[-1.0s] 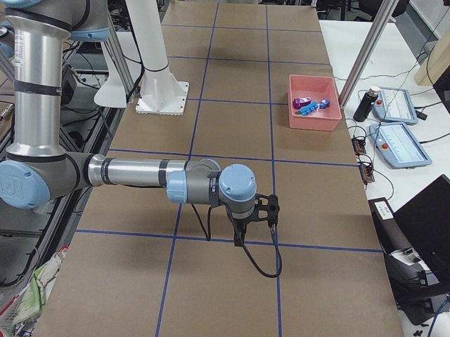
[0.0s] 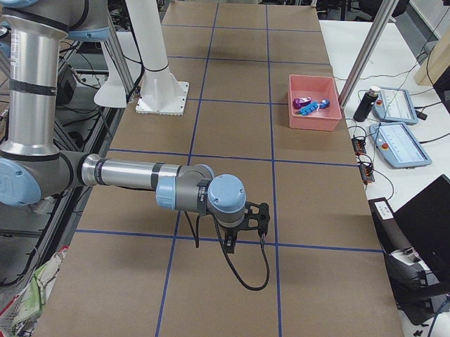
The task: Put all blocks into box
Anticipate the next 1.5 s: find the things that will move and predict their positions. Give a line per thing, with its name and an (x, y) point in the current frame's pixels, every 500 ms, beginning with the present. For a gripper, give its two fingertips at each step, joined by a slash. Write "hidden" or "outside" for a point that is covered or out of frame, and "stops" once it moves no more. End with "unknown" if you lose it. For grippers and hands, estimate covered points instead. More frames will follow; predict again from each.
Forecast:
robot's right gripper: (235, 218)/(232, 245) (237, 213)/(233, 240) (239, 207)/(236, 232) (236, 209)/(233, 234)

